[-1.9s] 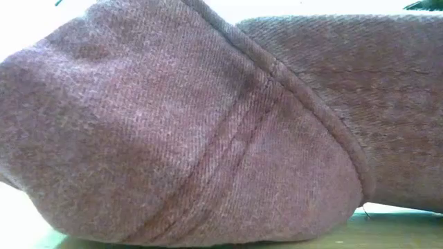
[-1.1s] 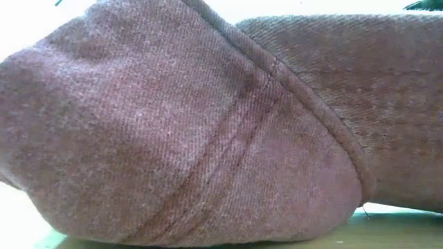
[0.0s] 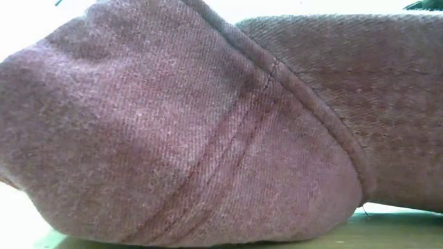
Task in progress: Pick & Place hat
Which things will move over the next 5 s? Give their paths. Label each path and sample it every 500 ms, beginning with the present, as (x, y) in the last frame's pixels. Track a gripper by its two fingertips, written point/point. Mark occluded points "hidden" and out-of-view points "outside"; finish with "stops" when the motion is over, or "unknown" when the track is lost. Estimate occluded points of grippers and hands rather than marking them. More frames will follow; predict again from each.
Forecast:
right gripper: outside outside outside outside outside (370, 80)/(381, 80) (357, 51)/(366, 51) (343, 23)/(351, 23) (316, 4)/(325, 7) (258, 23)/(274, 32) (261, 19)/(273, 23)

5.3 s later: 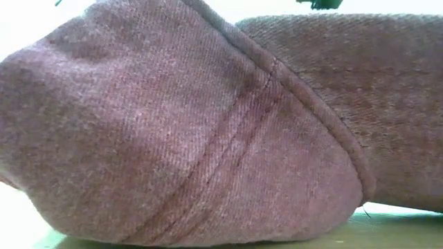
right gripper: (284, 0)/(294, 0) (292, 33)/(304, 33) (300, 67)/(313, 67) (305, 86)/(318, 86) (305, 88)/(318, 88) (305, 72)/(318, 72) (305, 27)/(316, 27) (301, 0)/(311, 0) (306, 12)/(320, 15) (311, 35)/(331, 38) (309, 58)/(329, 62)

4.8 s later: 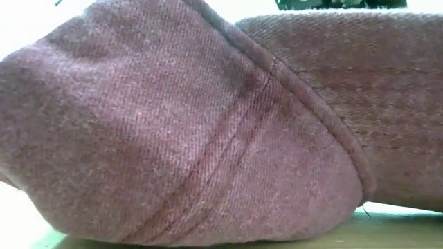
maroon baseball cap: (232, 123) (232, 123) (232, 123) (232, 123) (232, 123) (232, 123) (230, 128) (226, 139) (249, 107) (215, 44) (199, 17)
right gripper: (311, 48)/(332, 52) (305, 73)/(325, 76) (315, 93)/(332, 97) (331, 119)/(339, 123) (338, 135)/(342, 136) (339, 138)/(343, 138) (338, 139)/(341, 139) (328, 133)/(330, 133) (305, 86)/(300, 86) (269, 38)/(266, 37) (245, 15)/(242, 13)

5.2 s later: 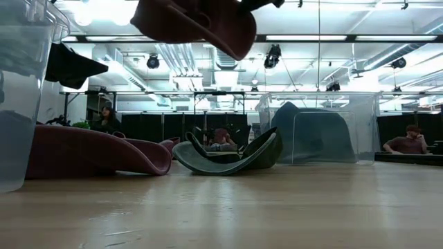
maroon baseball cap: (197, 15) (197, 18) (201, 27) (213, 50) (220, 59) (221, 57) (220, 56) (219, 55) (209, 56) (196, 59) (183, 61)
left gripper: (108, 66)/(107, 70) (109, 34)/(109, 37) (121, 0)/(120, 0) outside (183, 0)/(179, 0) (210, 3)/(203, 2) (219, 8)/(209, 10) (229, 13)/(215, 19) (225, 22)/(212, 27) (217, 31)/(207, 34) (210, 39)/(202, 42)
right gripper: (239, 12)/(236, 10) (234, 15)/(231, 14) (240, 23)/(237, 21) (256, 41)/(253, 39) (264, 48)/(262, 45) (265, 45)/(263, 43) (264, 44)/(261, 41) (263, 43)/(260, 40) (260, 45)/(258, 42) (258, 48)/(255, 45) (255, 50)/(253, 47)

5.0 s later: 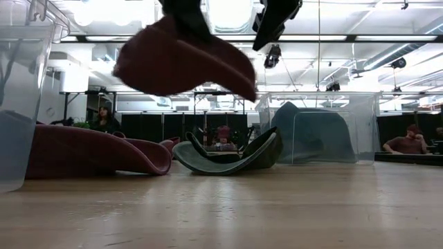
maroon baseball cap: (183, 61) (121, 0) hidden (3, 10) (0, 56) (0, 100) (0, 142) stops
clear plastic bin: (14, 91) (14, 91) (14, 91) (14, 91) (21, 92) stops
left gripper: (210, 39)/(202, 42) outside outside outside outside outside outside (99, 26)/(87, 24) (127, 67)/(116, 62) (134, 103)/(129, 105) (139, 136)/(137, 138)
right gripper: (255, 50)/(253, 47) (255, 55)/(253, 53) (267, 68)/(262, 66) (267, 71)/(263, 69) (266, 71)/(263, 69) (265, 71)/(262, 69) (265, 71)/(262, 69) (261, 70)/(258, 68) (256, 71)/(253, 68) (267, 75)/(259, 78) (274, 77)/(263, 83)

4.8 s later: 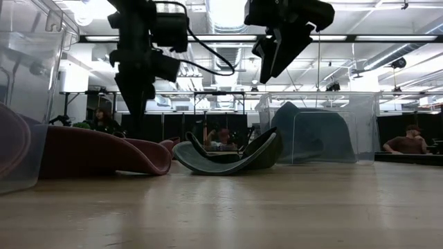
maroon baseball cap: (80, 150) (80, 150) (80, 150) (92, 142) (97, 110) (102, 60) (123, 13) (125, 0) hidden hidden (48, 0)
left gripper: (138, 124)/(136, 130) (141, 154)/(137, 149) (134, 152)/(133, 151) (138, 126)/(137, 125) (137, 92)/(136, 90) (134, 47)/(133, 45) (135, 0)/(134, 0) outside outside outside outside
right gripper: (274, 77)/(263, 84) (273, 77)/(262, 83) (273, 77)/(262, 83) (272, 77)/(261, 83) (272, 76)/(260, 82) (271, 76)/(259, 82) (273, 77)/(261, 82) (283, 80)/(269, 86) (283, 80)/(269, 86) (286, 83)/(272, 89) (287, 86)/(273, 92)

